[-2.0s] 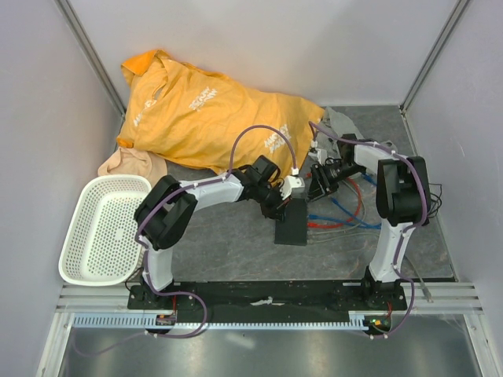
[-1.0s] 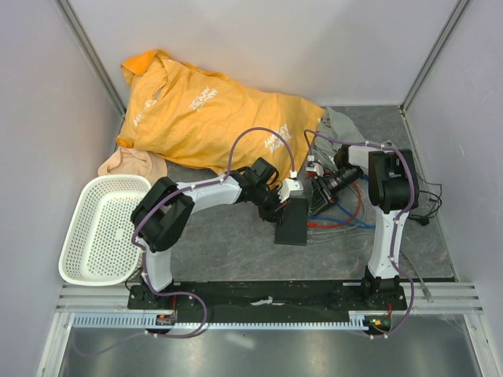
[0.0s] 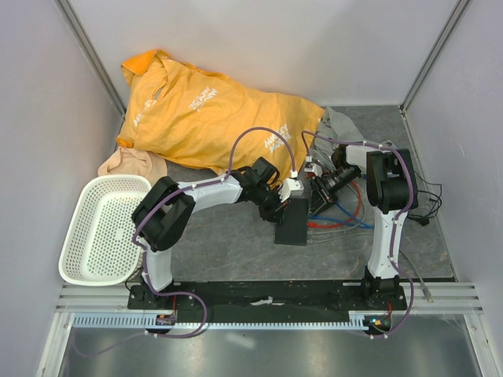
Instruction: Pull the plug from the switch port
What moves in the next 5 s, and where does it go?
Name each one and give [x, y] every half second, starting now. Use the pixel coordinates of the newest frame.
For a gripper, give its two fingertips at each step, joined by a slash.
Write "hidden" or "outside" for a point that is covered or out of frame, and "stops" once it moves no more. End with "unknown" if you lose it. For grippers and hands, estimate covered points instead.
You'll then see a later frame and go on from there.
blue ethernet cable: [355, 216] [355, 216] [355, 216] [354, 217] [354, 217] [356, 217] [357, 218] [358, 218] [366, 201] [375, 191] [377, 192]
robot's right gripper: [308, 215]/[311, 216] [308, 216]/[310, 216] [309, 216]/[309, 216] [312, 215]/[312, 215] [315, 214]/[315, 214] [322, 210]/[324, 207] [326, 222]/[329, 217] [328, 218]/[328, 218] [329, 172]/[329, 172] [392, 157]/[392, 157] [403, 167]/[403, 167]

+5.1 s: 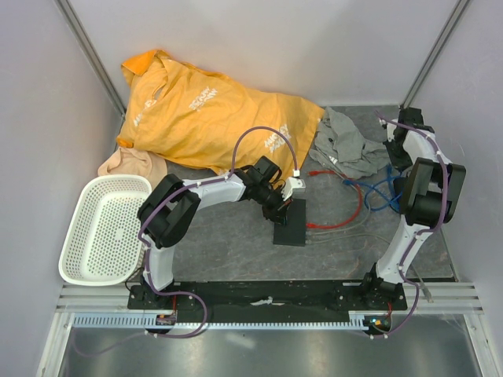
blue ethernet cable: [377, 192] [366, 199] stops
robot's right gripper: [402, 170]/[403, 169] [382, 155]/[396, 153] [333, 176]/[339, 173] [310, 207]/[312, 206] [308, 226]/[309, 226] [307, 226]/[309, 227] [305, 226]/[307, 227] [305, 225]/[307, 225] [305, 224]/[307, 224] [306, 224]/[308, 224] [314, 223]/[315, 223]

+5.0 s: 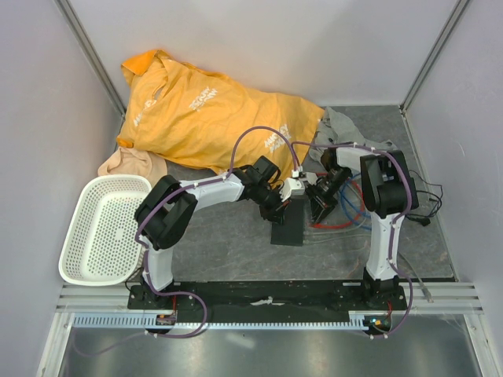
blue ethernet cable: [365, 200] [366, 199] [363, 199] [363, 199] [365, 200] [368, 200] [370, 194] [379, 185] [389, 194] [391, 197] [398, 199]
red ethernet cable: [346, 201] [347, 198] [346, 197] [345, 197] [345, 197] [345, 197] [352, 186] [382, 165] [408, 178] [399, 187] [401, 186]
robot's left gripper: [283, 224]/[283, 224] [283, 224]/[283, 224] [283, 224]/[283, 224] [285, 213]/[285, 213] [266, 199]/[266, 199] [264, 190]/[264, 190] [268, 195]/[268, 195] [276, 187]/[276, 187] [277, 190]/[277, 190] [281, 198]/[281, 198] [280, 220]/[280, 220]
robot's right gripper: [314, 224]/[315, 224] [323, 218]/[323, 218] [318, 193]/[318, 193] [323, 187]/[329, 180] [319, 207]/[324, 197] [322, 220]/[328, 209] [326, 189]/[326, 189] [407, 127]/[407, 127] [391, 181]/[396, 179] [333, 182]/[350, 168] [319, 218]/[323, 213]

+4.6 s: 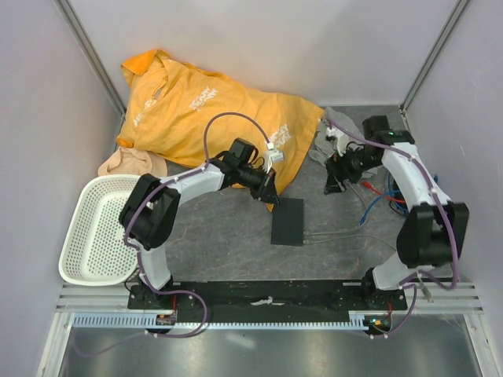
black network switch: [288, 222] [288, 222] [289, 215] [291, 205] stops
blue ethernet cable: [391, 197] [400, 199] stops
robot's left gripper: [281, 204]/[281, 204] [279, 230]/[279, 230] [275, 249]/[275, 249] [270, 220]/[270, 220] [290, 202]/[290, 202] [289, 209]/[289, 209] stops
robot's right gripper: [325, 192]/[336, 180] [318, 219]/[321, 216] [311, 228]/[314, 229] [307, 226]/[311, 228] [301, 218]/[306, 221] [298, 211]/[302, 215] [300, 212]/[303, 215] [302, 215]/[305, 217] stops

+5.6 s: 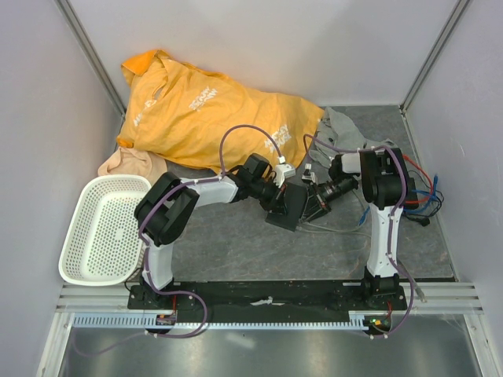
blue ethernet cable: [402, 200] [402, 200] [400, 199] [389, 194] [386, 192] [386, 191] [385, 189] [385, 188] [385, 188] [386, 188] [390, 188]
grey ethernet cable: [350, 205] [353, 207] [360, 203] [368, 189] [376, 185] [378, 188] stops
robot's left gripper: [287, 212]/[287, 212] [288, 214]/[288, 214] [288, 215]/[288, 215] [288, 215]/[288, 215] [286, 220]/[286, 220] [287, 221]/[287, 221] [288, 223]/[288, 223] stops
robot's right gripper: [302, 222]/[302, 222] [310, 230]/[311, 230] [324, 222]/[325, 223] [340, 153]/[340, 153] [362, 161]/[363, 161] [393, 175]/[394, 174] [395, 177]/[403, 176] [392, 177]/[407, 175] [394, 152]/[412, 149] [348, 141]/[365, 134] [319, 213]/[323, 213]

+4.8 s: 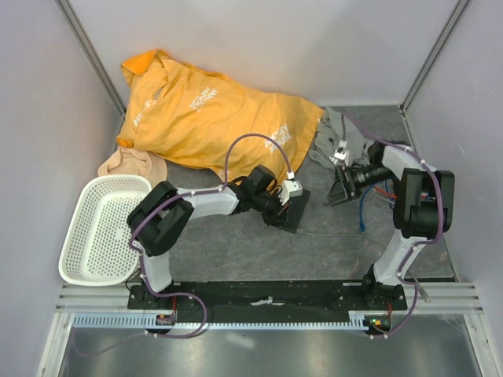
robot's left gripper: [288, 226]/[288, 226] [287, 226]/[287, 226] [287, 226]/[287, 226] [287, 226]/[287, 226] [287, 226]/[287, 226] [287, 225]/[287, 225] [277, 222]/[277, 222] [263, 218]/[263, 218] [265, 219]/[265, 219] [281, 217]/[281, 217] [283, 218]/[283, 218]
robot's right gripper: [324, 203]/[330, 202] [316, 216]/[319, 217] [305, 222]/[309, 222] [300, 227]/[303, 228] [299, 229]/[302, 230] [299, 229]/[304, 229] [298, 225]/[303, 225] [296, 227]/[300, 227] [295, 228]/[299, 228] [297, 228]/[301, 228] [300, 229]/[304, 230]

